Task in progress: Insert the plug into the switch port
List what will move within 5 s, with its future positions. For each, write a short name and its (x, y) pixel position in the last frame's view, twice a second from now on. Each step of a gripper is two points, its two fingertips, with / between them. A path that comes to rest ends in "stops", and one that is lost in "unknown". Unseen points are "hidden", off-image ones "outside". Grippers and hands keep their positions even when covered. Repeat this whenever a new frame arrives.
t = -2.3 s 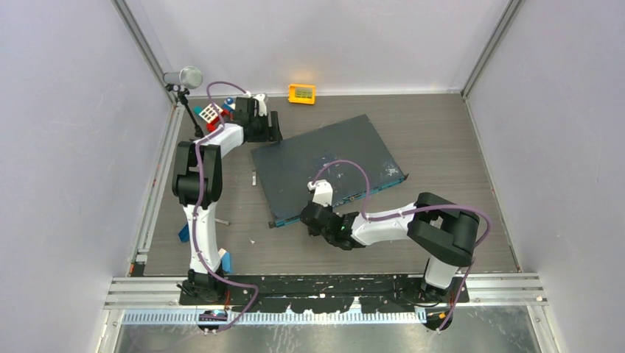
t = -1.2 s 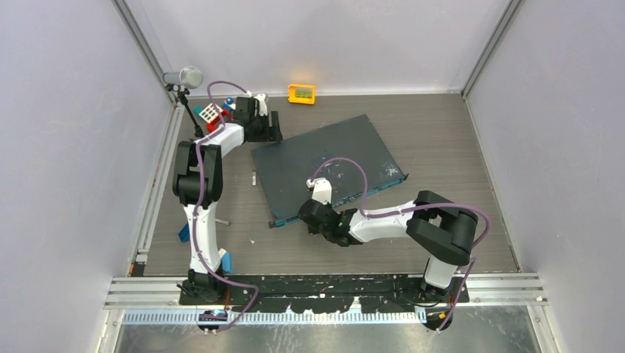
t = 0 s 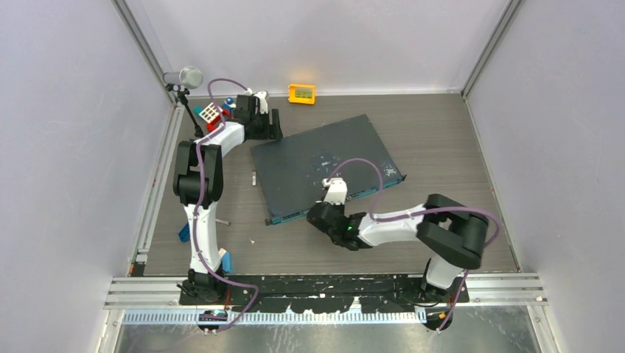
small lamp on black tripod: (194, 117) (194, 117) (194, 117) (194, 117) (194, 117) (194, 117) (195, 118) (195, 119) (196, 120) (194, 124) (191, 130)
robot's left gripper: (266, 136)/(283, 135) (264, 139)/(281, 137) (267, 145)/(282, 142) (267, 150)/(282, 147) (267, 150)/(282, 147) (267, 149)/(282, 146) (267, 151)/(282, 148) (267, 150)/(282, 147) (266, 151)/(285, 148) (241, 133)/(267, 127) (228, 184)/(255, 176)
robot's right gripper: (322, 213)/(322, 213) (340, 210)/(340, 210) (336, 215)/(336, 215) (321, 223)/(321, 223) (322, 222)/(322, 222) (323, 222)/(323, 222) (331, 223)/(331, 223) (329, 220)/(329, 220) (341, 218)/(341, 218) (354, 224)/(360, 223) (357, 219)/(366, 218)

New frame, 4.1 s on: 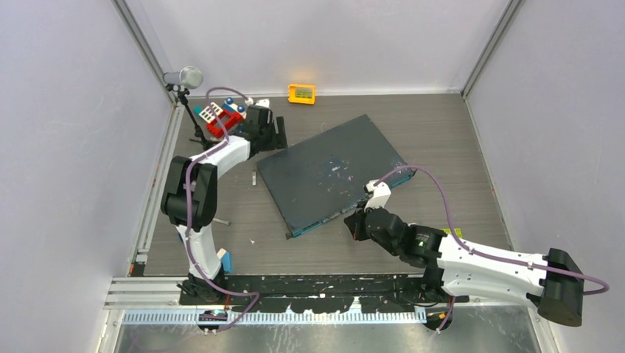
small silver plug: (254, 178) hidden hidden hidden hidden (253, 179) (250, 179) hidden (321, 227) (321, 235) (323, 239)
small lamp on black tripod: (196, 120) (193, 125) (190, 131) stops
robot's left gripper: (264, 145)/(284, 142) (233, 149)/(260, 141) (228, 187)/(254, 179) (238, 201)/(260, 195) (241, 187)/(258, 181) (246, 180)/(255, 177) (247, 179)/(250, 177) (255, 177)/(259, 176) (309, 212)/(312, 215) (318, 240)/(318, 244) (317, 239)/(317, 244)
robot's right gripper: (346, 220)/(346, 220) (356, 223)/(365, 222) (358, 220)/(367, 219) (357, 219)/(366, 218) (358, 219)/(367, 218) (358, 218)/(366, 217) (358, 218)/(366, 217) (360, 211)/(367, 210) (355, 219)/(362, 208) (348, 256)/(346, 236) (338, 251)/(335, 231)

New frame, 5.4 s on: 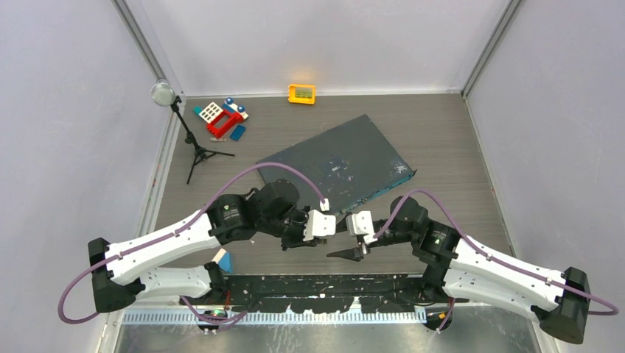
small silver plug: (325, 240) (326, 239) (327, 239) (327, 237) (329, 218) (336, 206) (340, 208) stops
robot's left gripper: (317, 239)/(317, 244) (317, 239)/(317, 244) (318, 239)/(318, 244) (318, 237)/(318, 242) (297, 192)/(315, 222) (272, 174)/(300, 185) (275, 185)/(302, 195) (275, 191)/(302, 201) stops
robot's right gripper: (327, 254)/(324, 234) (324, 246)/(323, 232) (324, 245)/(323, 233) (324, 242)/(324, 236) (329, 218)/(331, 214) (343, 212)/(346, 209) (343, 213)/(346, 210) (343, 211)/(346, 209) (345, 215)/(348, 213) (343, 219)/(346, 216) (344, 222)/(347, 220)

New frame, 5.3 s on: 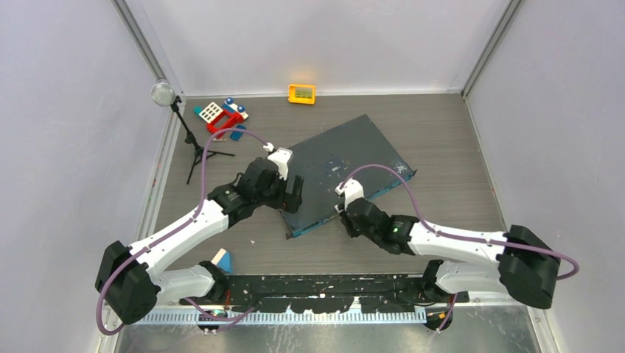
small silver plug: (338, 211) (339, 216) (341, 227) (341, 231) (340, 233) (339, 234) (338, 233) (338, 229) (337, 225) (337, 223) hidden
robot's left gripper: (273, 190)/(301, 199) (266, 175)/(293, 177) (256, 160)/(280, 157) (258, 158)/(282, 156) (260, 156)/(282, 155) stops
robot's right gripper: (343, 220)/(347, 218) (342, 227)/(345, 225) (345, 237)/(349, 235) (346, 240)/(349, 238) (346, 245)/(349, 243) (342, 243)/(345, 241) (341, 241)/(345, 239) (338, 240)/(342, 238) (340, 236)/(344, 234) (339, 234)/(343, 233) (337, 232)/(340, 230)

